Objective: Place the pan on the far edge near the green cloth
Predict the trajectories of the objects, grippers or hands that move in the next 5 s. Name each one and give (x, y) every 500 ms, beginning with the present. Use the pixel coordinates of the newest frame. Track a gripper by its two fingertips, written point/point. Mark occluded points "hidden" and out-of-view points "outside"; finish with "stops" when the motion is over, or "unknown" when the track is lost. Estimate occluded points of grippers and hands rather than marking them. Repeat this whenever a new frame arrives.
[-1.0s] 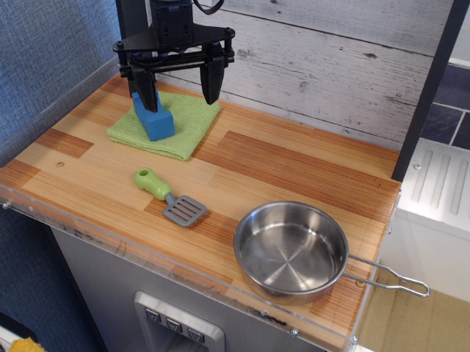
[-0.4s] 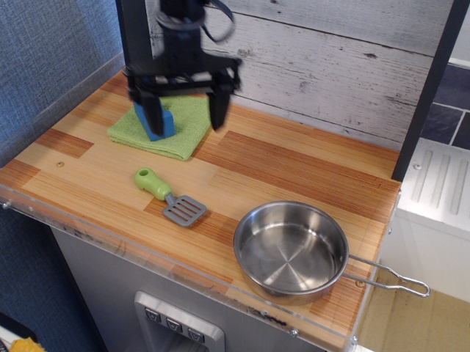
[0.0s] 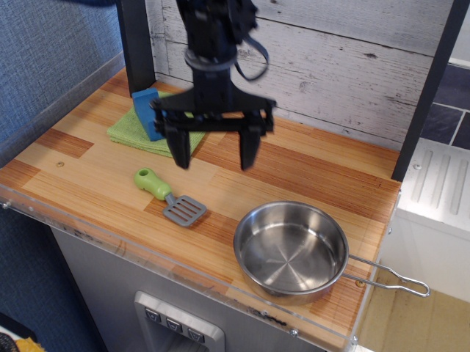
silver metal pan: (296, 254) (296, 254) (296, 254) (288, 253) (284, 253) (266, 175) (251, 117) (254, 121) (264, 134) (273, 138) (281, 143)
black robot gripper: (184, 169)/(246, 169) (190, 224)/(249, 238) (203, 251)/(249, 268) (215, 250)/(237, 258) (218, 243)/(231, 246) (208, 161)/(221, 161) (197, 103)/(209, 103) (203, 109)/(214, 108) (215, 122)/(225, 121) (224, 131)/(233, 130) (230, 142)/(239, 140)

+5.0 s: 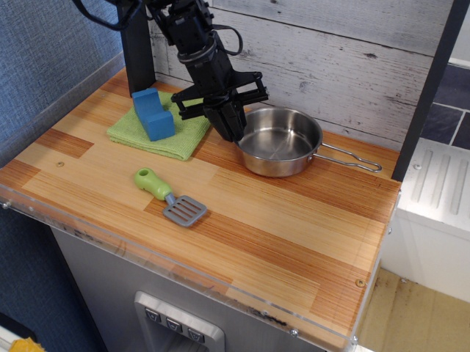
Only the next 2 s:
black robot gripper: (230, 142)/(239, 140) (217, 147)/(241, 142) (211, 140)/(257, 131) (199, 111)/(250, 101) (201, 96)/(253, 88)

